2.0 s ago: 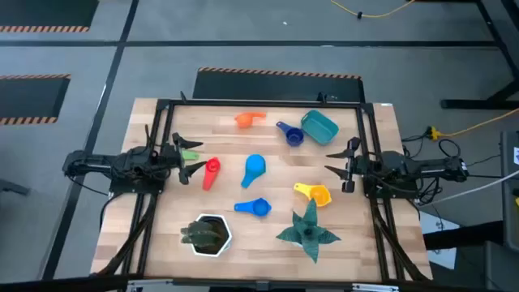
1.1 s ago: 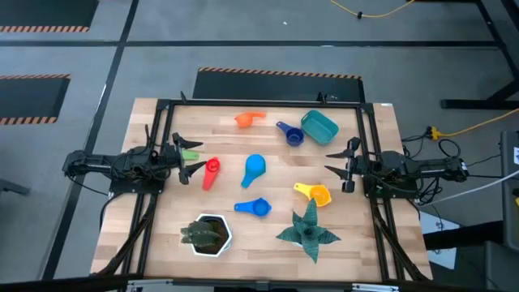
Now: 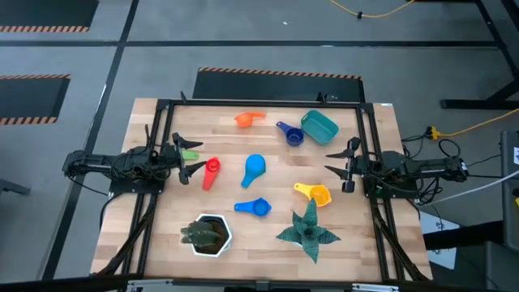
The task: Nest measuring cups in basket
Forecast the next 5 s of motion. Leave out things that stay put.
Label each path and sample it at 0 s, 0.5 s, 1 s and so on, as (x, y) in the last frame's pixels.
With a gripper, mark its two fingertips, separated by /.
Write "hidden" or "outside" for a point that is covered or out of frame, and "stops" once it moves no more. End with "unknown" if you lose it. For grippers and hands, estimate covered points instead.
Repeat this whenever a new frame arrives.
robot's left gripper: (203, 144)/(207, 162) (202, 142)/(206, 160) (200, 139)/(202, 158) (208, 140)/(211, 159) (221, 144)/(224, 162) (236, 150)/(239, 168) (240, 161)/(242, 179) (240, 161)/(242, 178) (243, 171)/(242, 189) (248, 176)/(245, 193) (250, 174)/(247, 188)

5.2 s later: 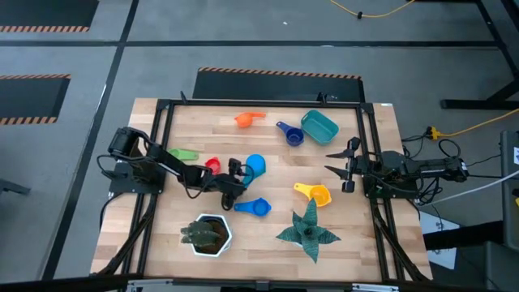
light blue measuring cup: (254, 169) (254, 167) (255, 166) (255, 164) (259, 162) (263, 159) (266, 153) (264, 152) (263, 160) (263, 168) (263, 172)
robot's left gripper: (249, 175)/(247, 187) (248, 177)/(246, 185) (247, 181)/(247, 183) (248, 180)/(248, 180) (255, 177)/(255, 177) (259, 171)/(259, 171) (261, 164)/(261, 164) (255, 153)/(255, 153) (250, 150)/(250, 150) (255, 157)/(255, 157) (255, 158)/(255, 158)

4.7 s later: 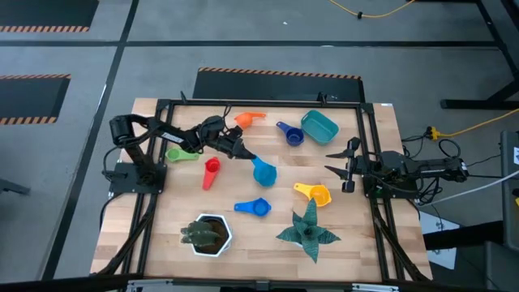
robot's left gripper: (255, 158)/(255, 158) (255, 157)/(256, 157) (255, 156)/(256, 156) (252, 157)/(254, 158) (251, 158)/(253, 159) (249, 154)/(251, 155) (246, 153)/(248, 154) (246, 152)/(248, 153) (245, 143)/(247, 145) (245, 132)/(246, 134) (248, 136)/(249, 139)

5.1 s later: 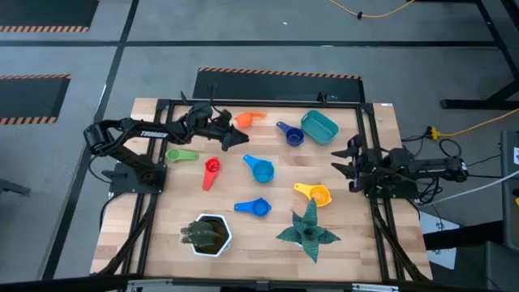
yellow measuring cup: (315, 194) (315, 194) (315, 194) (315, 194) (315, 194) (315, 194) (315, 193) (309, 185) (295, 168) (281, 155) (264, 158)
robot's right gripper: (332, 163)/(332, 153) (334, 155)/(334, 146) (326, 166)/(328, 158) (322, 178)/(324, 170) (320, 183)/(322, 176) (319, 187)/(320, 179) (319, 187)/(320, 180) (315, 183)/(315, 183) (305, 174)/(305, 173) (285, 150)/(285, 149) (271, 154)/(271, 153)

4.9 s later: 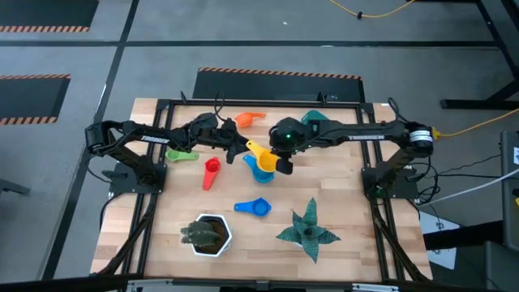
yellow measuring cup: (264, 157) (262, 161) (261, 166) stops
robot's left gripper: (252, 143)/(253, 148) (240, 141)/(243, 145) (240, 140)/(242, 145) (240, 140)/(242, 145) (243, 149)/(245, 154) (245, 170)/(245, 175) (244, 180)/(244, 186) (243, 176)/(243, 183) (245, 168)/(246, 174) stops
robot's right gripper: (271, 153)/(271, 152) (269, 157)/(269, 156) (267, 162)/(267, 161) (266, 164)/(267, 159) (267, 159)/(267, 154) (265, 141)/(267, 136) (264, 140)/(265, 135) (266, 143)/(267, 138) (266, 147)/(267, 142) (267, 149)/(268, 144) (263, 155)/(263, 150)

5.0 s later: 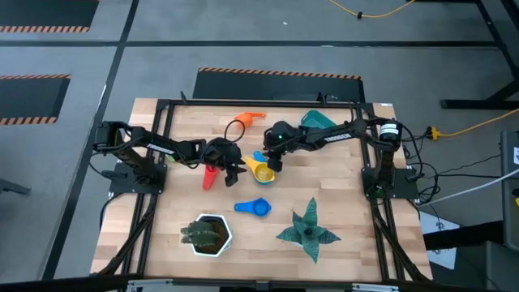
robot's left gripper: (246, 164)/(247, 170) (249, 158)/(250, 164) (247, 175)/(246, 181) (246, 167)/(246, 173) stops
robot's right gripper: (263, 155)/(263, 150) (258, 161)/(259, 156) (256, 160)/(257, 155) (256, 161)/(256, 156) (258, 155)/(259, 150) (278, 133)/(279, 127) (293, 132)/(294, 127) (296, 142)/(297, 138) (296, 145)/(297, 140) stops

